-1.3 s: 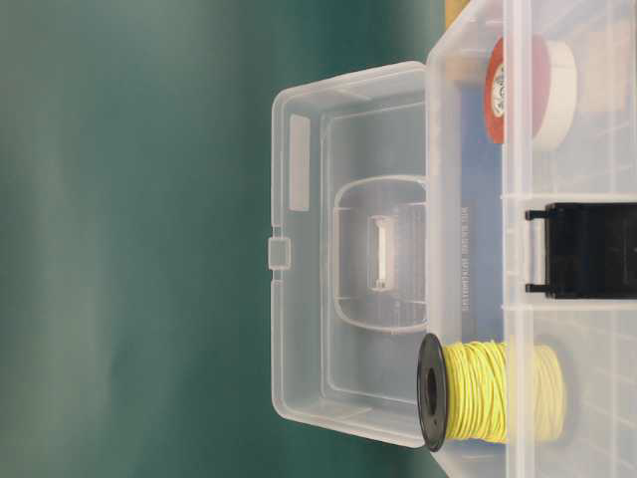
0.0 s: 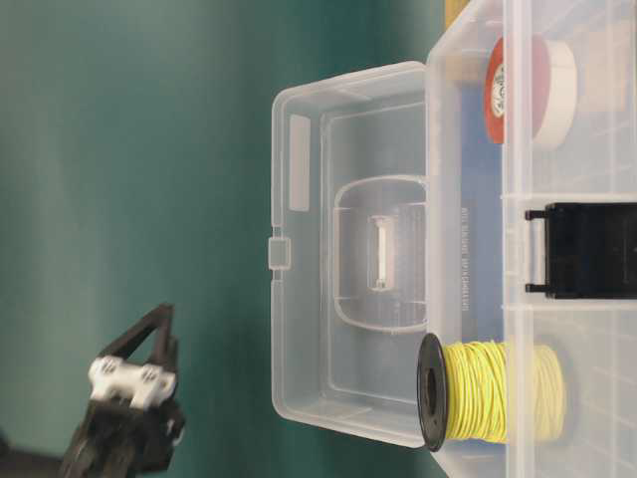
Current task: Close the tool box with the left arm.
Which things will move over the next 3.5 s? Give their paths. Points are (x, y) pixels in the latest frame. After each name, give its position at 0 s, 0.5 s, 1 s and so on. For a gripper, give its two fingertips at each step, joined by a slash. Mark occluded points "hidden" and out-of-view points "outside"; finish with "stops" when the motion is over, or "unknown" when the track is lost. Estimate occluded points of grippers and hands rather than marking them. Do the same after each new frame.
clear plastic toolbox lid: (353, 254) (353, 254) (339, 254) (323, 254) (327, 251) (410, 241) (426, 239) (426, 239)
black robot gripper: (166, 305)/(172, 308) (267, 278)/(273, 282) (254, 279)/(260, 285) (234, 280)/(241, 288) (207, 300)/(214, 311) (235, 382)/(237, 398) outside outside

